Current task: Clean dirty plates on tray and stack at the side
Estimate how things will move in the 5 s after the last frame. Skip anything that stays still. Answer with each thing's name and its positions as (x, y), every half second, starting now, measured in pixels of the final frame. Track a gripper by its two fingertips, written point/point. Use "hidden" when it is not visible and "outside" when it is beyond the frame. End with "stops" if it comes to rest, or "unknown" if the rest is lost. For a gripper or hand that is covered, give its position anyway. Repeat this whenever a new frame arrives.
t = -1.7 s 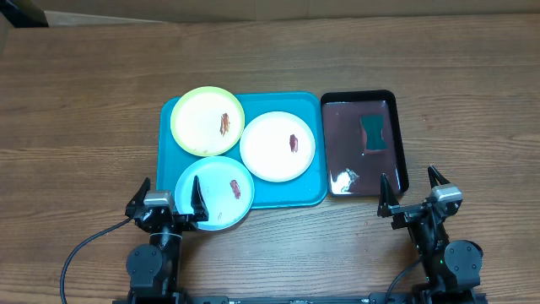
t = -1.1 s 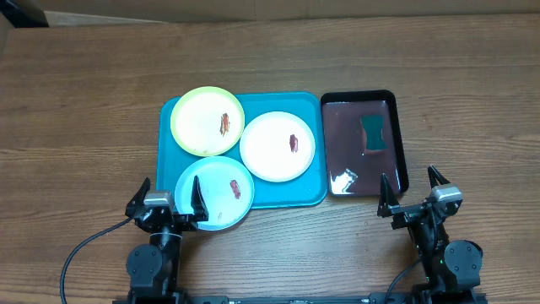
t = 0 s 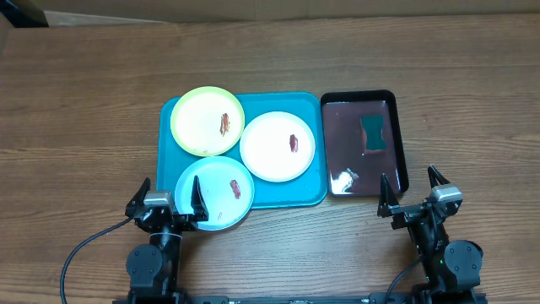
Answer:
robot's left gripper: (150, 179)/(195, 177) (150, 179)/(195, 177) (163, 179)/(206, 181) (169, 187)/(213, 187) (198, 155)/(218, 149) (231, 161)/(246, 158) (227, 151)/(242, 148) (191, 123)/(214, 118) (200, 137)/(220, 132) (213, 141)/(230, 137) (216, 139)/(233, 135)
robot's right gripper: (383, 176)/(428, 168) (383, 176)/(428, 168) (383, 176)/(428, 168) (383, 176)/(428, 168) (383, 176)/(428, 168) (383, 176)/(428, 168) (383, 175)/(427, 166) (398, 141)/(448, 139) (378, 119)/(413, 123) (364, 131)/(394, 133) (361, 142)/(385, 143)

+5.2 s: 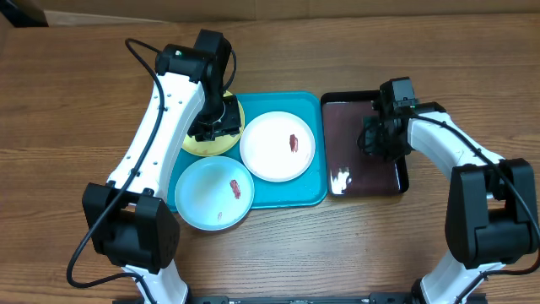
green sponge: (374, 135) (372, 150) (373, 149) (373, 151) (374, 152) (370, 149) (364, 149) (366, 151) (366, 155) (364, 159) (364, 160)
robot's right gripper: (368, 148)/(377, 149) (359, 160)/(383, 161) (361, 152)/(379, 153) (358, 147)/(382, 148) (355, 142)/(374, 143) (350, 145)/(374, 147) (348, 126)/(384, 127) (350, 151)/(381, 149) (344, 169)/(373, 170) (355, 154)/(381, 157) (354, 153)/(377, 155)

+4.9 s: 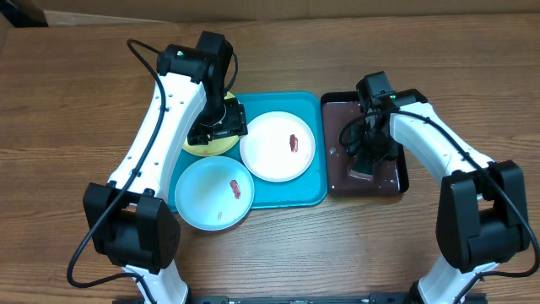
green sponge: (364, 160) (364, 160) (364, 160) (365, 160) (366, 153) (368, 137) stops
robot's left gripper: (209, 143)/(241, 136) (210, 143)/(240, 136) (210, 143)/(240, 137) (210, 143)/(240, 136) (210, 143)/(240, 137) (212, 142)/(238, 136) (216, 139)/(236, 135) (227, 152)/(244, 147) (235, 156)/(246, 153) stops
robot's right gripper: (353, 153)/(375, 155) (355, 154)/(377, 157) (355, 157)/(376, 161) (357, 157)/(374, 160) (366, 158)/(366, 158) (370, 129)/(370, 129) (366, 131)/(367, 131) stops

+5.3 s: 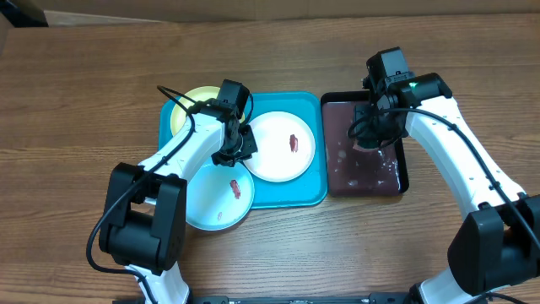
green sponge: (369, 134) (369, 134) (369, 134) (369, 134) (369, 134) (368, 132) (365, 129) (352, 133) (325, 136) (299, 138) (294, 140)
robot's right gripper: (366, 132)/(367, 132) (366, 132)/(367, 132) (366, 132)/(367, 132) (366, 132)/(367, 132) (366, 132)/(367, 132) (364, 142)/(364, 142) (360, 125)/(361, 125) (356, 138)/(357, 138) (322, 102)/(322, 102) (295, 129)/(296, 129) (300, 133)/(300, 133)

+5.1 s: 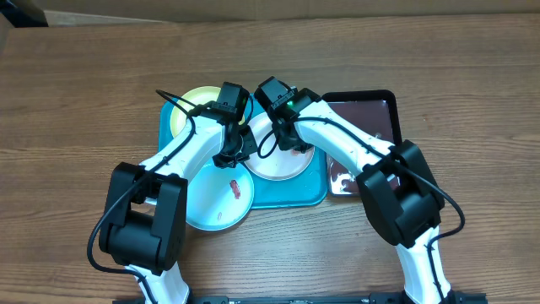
green sponge: (294, 141) (295, 141) (296, 140) (288, 146) (298, 132) (312, 122) (339, 130) (365, 139) stops
robot's left gripper: (243, 156)/(243, 156) (242, 157)/(243, 157) (241, 158)/(241, 158) (241, 158)/(241, 158) (241, 158)/(241, 158) (239, 159)/(244, 157) (240, 158)/(245, 156) (239, 158)/(246, 155) (238, 158)/(247, 155) (242, 153)/(247, 151) (250, 155)/(256, 153)
robot's right gripper: (302, 136)/(302, 135) (301, 139)/(301, 139) (293, 141)/(293, 141) (278, 149)/(279, 149) (267, 148)/(268, 148) (319, 120)/(319, 121) (367, 127)/(367, 127) (356, 134)/(381, 134) (372, 107)/(403, 113) (396, 105)/(432, 119) (395, 105)/(432, 119)

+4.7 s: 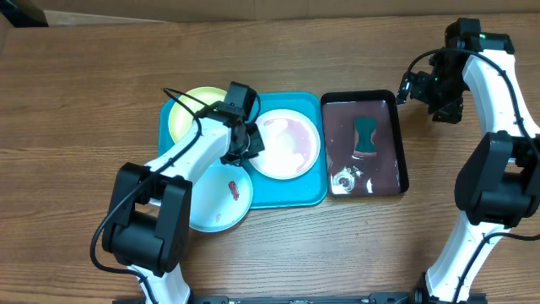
white plate: (283, 144) (284, 145) (285, 146) (285, 126) (296, 108) (324, 110) (353, 108) (363, 115) (364, 123) (354, 129) (341, 133)
robot's left gripper: (247, 153)/(252, 152) (250, 156)/(255, 154) (251, 155)/(252, 155) (244, 131)/(244, 130) (254, 100)/(254, 100) (288, 102)/(288, 102) (325, 105)/(325, 105) (336, 108)/(336, 108) (344, 117)/(344, 117) (340, 125)/(340, 125) (306, 131)/(306, 131)

